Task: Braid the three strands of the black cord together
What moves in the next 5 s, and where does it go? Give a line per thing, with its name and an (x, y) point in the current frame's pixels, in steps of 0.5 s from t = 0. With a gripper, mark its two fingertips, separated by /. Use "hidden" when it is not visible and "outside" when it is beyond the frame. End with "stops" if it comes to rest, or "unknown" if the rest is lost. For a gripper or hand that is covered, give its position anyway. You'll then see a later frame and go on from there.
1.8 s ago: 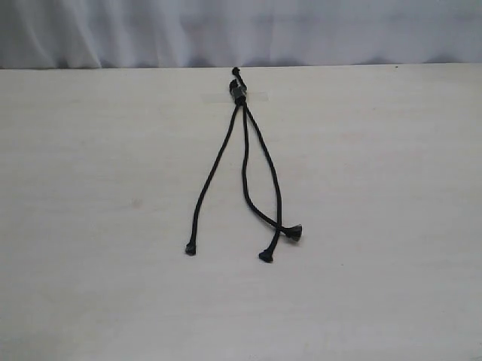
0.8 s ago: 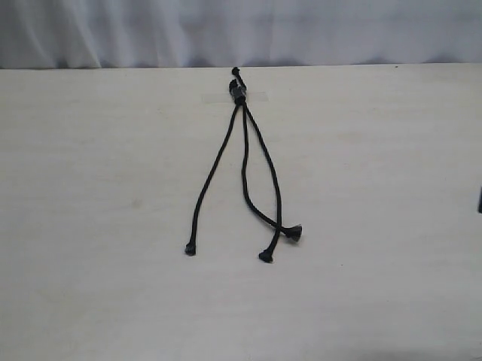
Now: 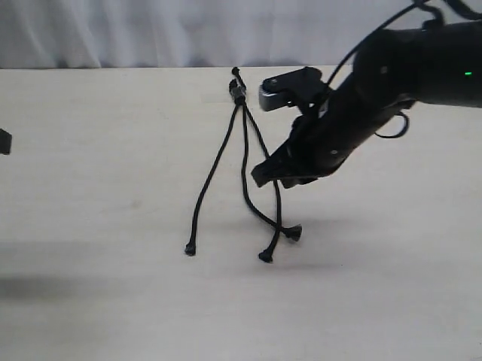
black three-strand cord: (243, 168) (243, 168) (242, 169) (234, 168) (226, 167) (230, 160) (244, 160) (246, 162) (246, 164) (245, 164) (245, 156)
robot's left gripper: outside (60, 189)/(60, 189) (62, 181)/(62, 181) (63, 174)/(63, 174) (84, 164)/(84, 164) (85, 164)/(85, 164) (147, 178)/(147, 178) (201, 182)/(201, 182) (252, 224)/(274, 239) (259, 235)/(280, 248) (259, 194)/(260, 195)
robot's right gripper: (283, 182)/(286, 181) (240, 203)/(263, 190) (252, 213)/(255, 211) (187, 177)/(190, 176) (179, 213)/(208, 204) (224, 177)/(227, 175) (304, 181)/(306, 180) (297, 179)/(329, 176) (351, 139)/(385, 143) (351, 141)/(385, 145) (340, 140)/(373, 146)

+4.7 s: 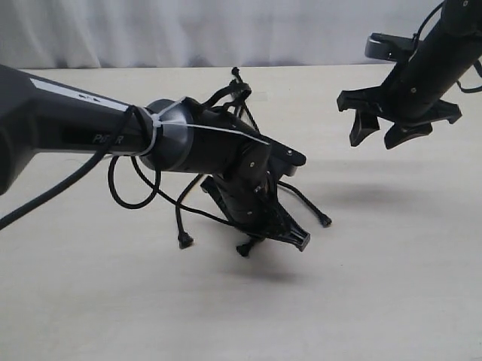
black three-strand cord: (245, 163) (245, 150) (238, 153) (231, 155) (224, 158) (231, 156) (238, 155) (242, 162) (242, 165) (245, 167) (254, 168)
robot's left gripper: (260, 237)/(268, 243) (226, 158)/(227, 159) (160, 168)/(162, 169) (111, 153)/(137, 164) (89, 145)/(119, 148) (152, 161)/(181, 159) (213, 203)/(216, 203) (178, 156)/(182, 156) (177, 192)/(180, 192) (195, 217)/(198, 217) (200, 222)/(204, 222)
robot's right gripper: (351, 142)/(385, 146) (316, 140)/(349, 147) (229, 167)/(263, 165) (175, 209)/(208, 197) (182, 225)/(187, 220) (256, 202)/(259, 200) (271, 166)/(274, 164) (280, 203)/(282, 202) (272, 214)/(274, 214) (272, 210)/(275, 210) (284, 228)/(287, 228)

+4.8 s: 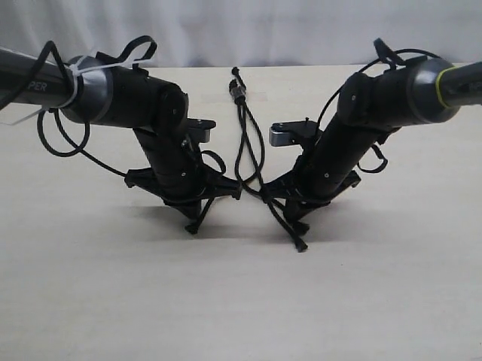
black three-strand cord: (249, 167) (263, 169) stops
robot's left gripper: (196, 218)/(199, 219) (218, 238)/(221, 239) (217, 245)/(221, 247) (163, 189)/(165, 190) (85, 207)/(85, 207) outside outside stops
robot's right gripper: (288, 220)/(290, 220) (285, 252)/(287, 252) (277, 255)/(302, 252) (362, 244)/(366, 244) (438, 209)/(441, 209) outside outside outside outside stops

